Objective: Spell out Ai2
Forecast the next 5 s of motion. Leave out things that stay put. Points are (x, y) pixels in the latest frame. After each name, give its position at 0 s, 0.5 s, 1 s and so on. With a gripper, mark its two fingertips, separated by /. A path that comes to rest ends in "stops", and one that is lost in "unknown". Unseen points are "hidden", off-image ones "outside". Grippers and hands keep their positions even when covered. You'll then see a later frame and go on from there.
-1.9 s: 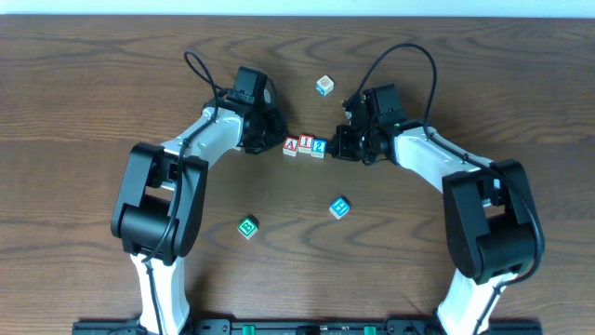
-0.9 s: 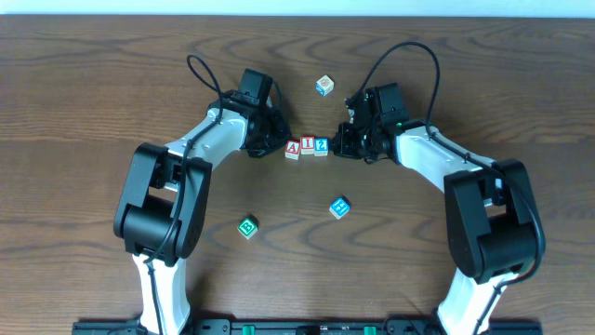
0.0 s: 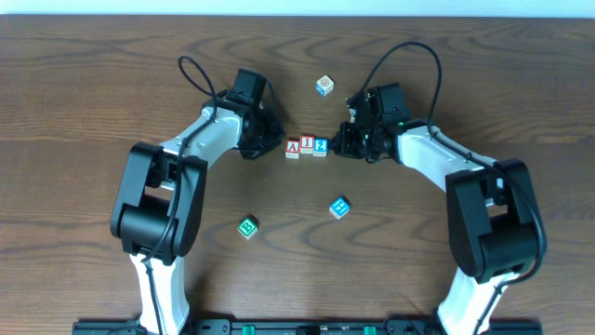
robot's left gripper: (276, 145)/(277, 144) (273, 158)/(273, 158) (276, 162)/(276, 162) (283, 166)/(284, 166) (288, 166)/(289, 166) (291, 161)/(291, 161) (291, 160)/(292, 160) (295, 160)/(296, 160) (298, 156)/(299, 156) (295, 162)/(295, 162) (265, 128)/(265, 127)
robot's right gripper: (332, 145)/(332, 145) (340, 120)/(340, 120) (320, 92)/(320, 92) (319, 94)/(319, 94) (328, 93)/(328, 93) (329, 95)/(329, 95) (329, 97)/(329, 97) (329, 98)/(329, 98) (329, 101)/(329, 101) (329, 101)/(329, 101) (315, 119)/(315, 119)

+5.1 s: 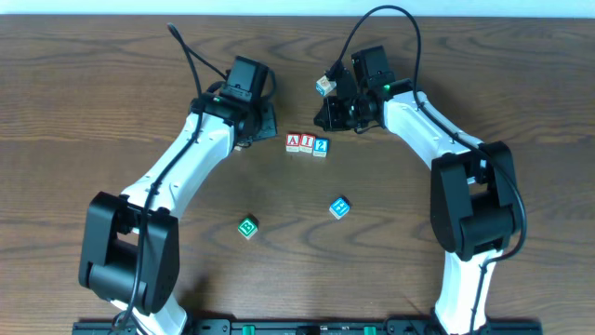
robot's left gripper: (259, 125)/(259, 125) (257, 125)/(258, 125) (257, 124)/(258, 124) (255, 124)/(256, 124) (251, 122)/(252, 122) (251, 123)/(252, 123) (197, 103)/(240, 97) (186, 97)/(234, 91) (171, 131)/(221, 126) (148, 201)/(196, 199) (154, 213)/(200, 213)
robot's right gripper: (316, 122)/(316, 122) (336, 138)/(336, 138) (334, 142)/(334, 142) (333, 148)/(333, 148) (326, 147)/(326, 147) (330, 140)/(330, 140) (329, 75)/(370, 76) (341, 63)/(388, 62) stops

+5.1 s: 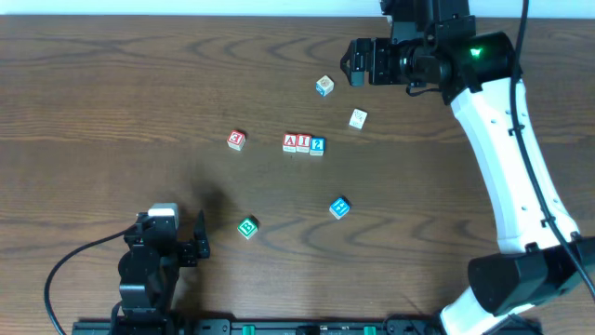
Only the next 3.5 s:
robot's right gripper: (342, 64)/(388, 63) (342, 64)/(388, 63) (343, 65)/(390, 64) (402, 90)/(464, 69) (421, 194)/(477, 183) (407, 216)/(456, 205) stops

